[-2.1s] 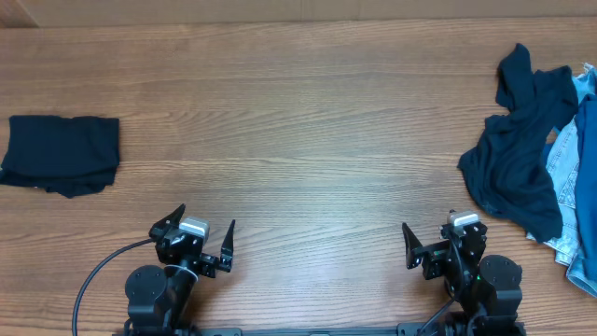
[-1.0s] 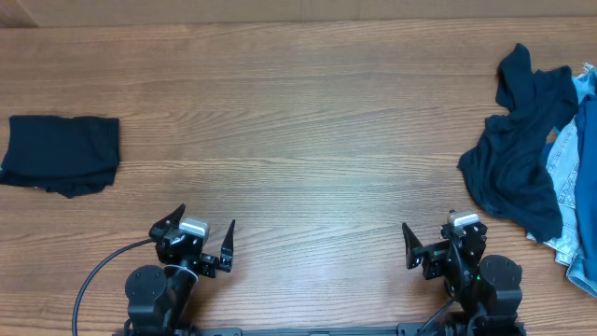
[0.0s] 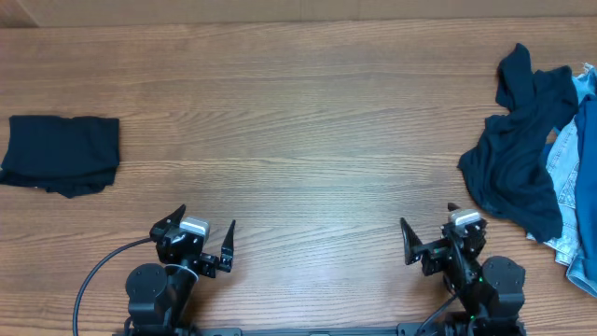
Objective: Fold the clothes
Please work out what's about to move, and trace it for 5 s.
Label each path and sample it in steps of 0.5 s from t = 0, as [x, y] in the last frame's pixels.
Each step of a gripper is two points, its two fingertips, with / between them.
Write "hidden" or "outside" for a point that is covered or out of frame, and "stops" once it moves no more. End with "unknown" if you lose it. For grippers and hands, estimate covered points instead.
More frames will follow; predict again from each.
dark navy shirt: [519, 147] [519, 147] [519, 147] [519, 147] [495, 111] [404, 111] [356, 135] [352, 134] [342, 116] [394, 103] [350, 145]
robot's left gripper: [184, 208]/[232, 222] [184, 208]/[232, 222] [185, 209]/[232, 222] [185, 209]/[232, 223] [185, 209]/[232, 223] [185, 209]/[232, 222] [185, 209]/[232, 222] [177, 187]/[228, 202] [212, 135]/[253, 152] [193, 130]/[241, 147] [187, 144]/[236, 155]
robot's right gripper: [403, 223]/[448, 207] [398, 212]/[439, 189] [439, 101]/[487, 118] [523, 149]/[553, 179] [509, 131]/[509, 131] [363, 84]/[363, 84] [336, 98]/[336, 98] [324, 100]/[324, 100] [312, 68]/[312, 68] [460, 22]/[460, 22] [305, 101]/[332, 100]

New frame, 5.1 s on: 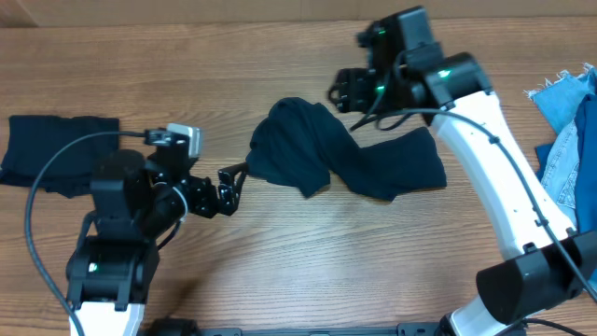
dark navy shirt: [341, 154] [341, 154] [341, 154] [342, 154] [340, 154] [317, 153] [294, 152] [293, 152] [341, 156] [299, 129] [294, 128]
robot's left gripper: [197, 155]/[244, 165] [270, 186]/[303, 192] [285, 185]/[318, 182] [293, 191]/[319, 180] [310, 168]/[310, 168] [220, 97]/[220, 97] [186, 91]/[186, 91] [185, 94]/[185, 94] [185, 97]/[185, 97] [190, 90]/[190, 90] [190, 91]/[190, 91]
robot's right gripper: [328, 98]/[356, 99] [374, 110]/[403, 116] [375, 115]/[404, 122] [375, 115]/[404, 122] [375, 116]/[404, 122] [382, 131]/[413, 137] [384, 170]/[413, 179] [396, 174]/[397, 174] [501, 142]/[502, 142] [430, 135]/[457, 149] [407, 115]/[429, 127]

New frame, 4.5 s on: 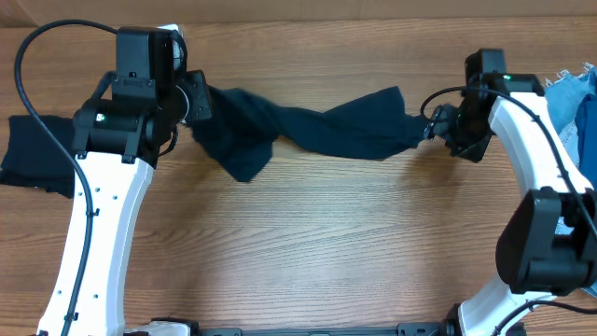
dark navy shirt: [295, 127] [294, 128] [294, 129] [364, 119] [375, 143] [377, 151] [377, 152] [377, 152] [377, 153] [377, 153] [368, 153]
robot's left gripper: [190, 91]/[190, 91] [190, 91]/[190, 91] [190, 92]/[190, 92] [170, 94]/[211, 89] [174, 94]/[213, 89] [172, 95]/[214, 89] [174, 96]/[217, 90] stops
robot's right gripper: [427, 139]/[456, 153] [406, 114]/[428, 125] [399, 130]/[403, 132] [448, 36]/[451, 37] [474, 141]/[474, 142] [455, 150]/[488, 172] [433, 181]/[450, 190] [451, 136]/[456, 137] [422, 151]/[445, 157] [426, 172]/[447, 178] [437, 187]/[438, 188]

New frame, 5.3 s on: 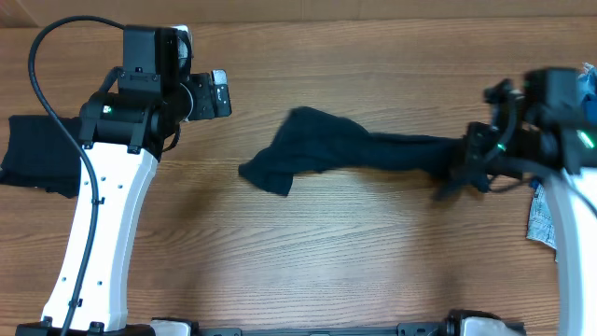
dark navy shirt: [358, 152] [399, 175] [402, 172] [402, 172] [399, 167] [371, 155] [311, 144] [274, 138] [284, 134] [317, 125] [300, 160]
robot's left gripper: [170, 95]/[221, 88] [170, 94]/[221, 88] [242, 154]/[274, 158] [286, 189]/[310, 193] [297, 194]/[297, 194] [239, 51]/[239, 51] [225, 56]/[225, 56] [222, 55]/[222, 55] [208, 59]/[208, 59] [179, 62]/[179, 62] [147, 96]/[147, 96]
robot's right gripper: [455, 152]/[455, 152] [460, 106]/[460, 106] [454, 134]/[478, 147] [453, 138]/[477, 151] [453, 138]/[477, 151] [450, 142]/[474, 154] [385, 177]/[411, 182] [334, 182]/[347, 186] [374, 153]/[374, 153] [508, 123]/[508, 123] [505, 129]/[505, 129]

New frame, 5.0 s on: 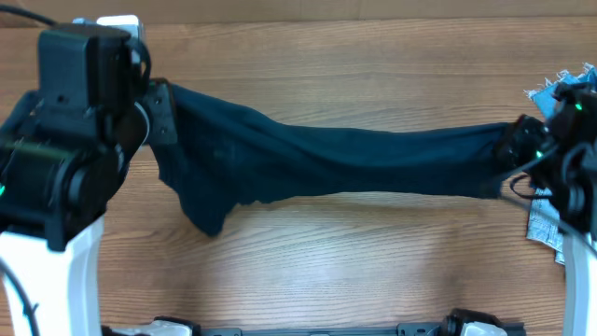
dark navy shirt: [300, 160] [304, 170] [304, 170] [304, 169] [302, 164] [300, 160] [295, 157] [297, 157] [318, 158] stops
robot's left gripper: [147, 96]/[147, 96] [179, 98]/[213, 101] [245, 155]/[267, 156] [248, 163]/[268, 163] [249, 163]/[265, 163] [258, 166]/[258, 166] [243, 76]/[243, 76] [242, 78]/[243, 78] stops
robot's right gripper: [505, 129]/[505, 129] [460, 142]/[471, 148] [458, 141]/[473, 149] [458, 142]/[472, 150] [458, 142]/[472, 150] [458, 143]/[472, 151] [435, 170]/[452, 181] [404, 159]/[415, 163] [493, 119]/[493, 119] [443, 121]/[464, 129] [413, 138]/[434, 147]

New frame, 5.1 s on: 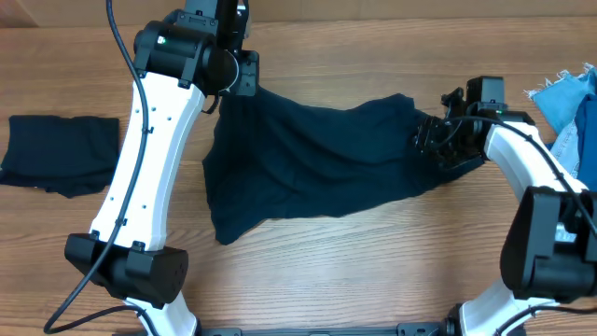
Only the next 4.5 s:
dark navy shirt: [320, 160] [320, 160] [327, 152] [326, 141] [325, 126] [340, 109] [351, 94] [378, 94] [415, 107] [452, 119]
robot's left gripper: [240, 80]/[240, 80] [240, 80]/[240, 80] [240, 81]/[240, 81] [205, 72]/[205, 72] [182, 81]/[182, 81] [185, 36]/[185, 36] [222, 26]/[224, 26] [164, 29]/[167, 29] [253, 111]/[264, 113] [332, 168]/[344, 166]
robot's right gripper: [408, 143]/[426, 150] [407, 156]/[408, 156] [505, 108]/[505, 108] [517, 80]/[517, 80] [556, 61]/[556, 61] [548, 49]/[548, 49] [513, 34]/[513, 34] [558, 15]/[558, 15] [566, 25]/[566, 25] [565, 25]/[565, 25]

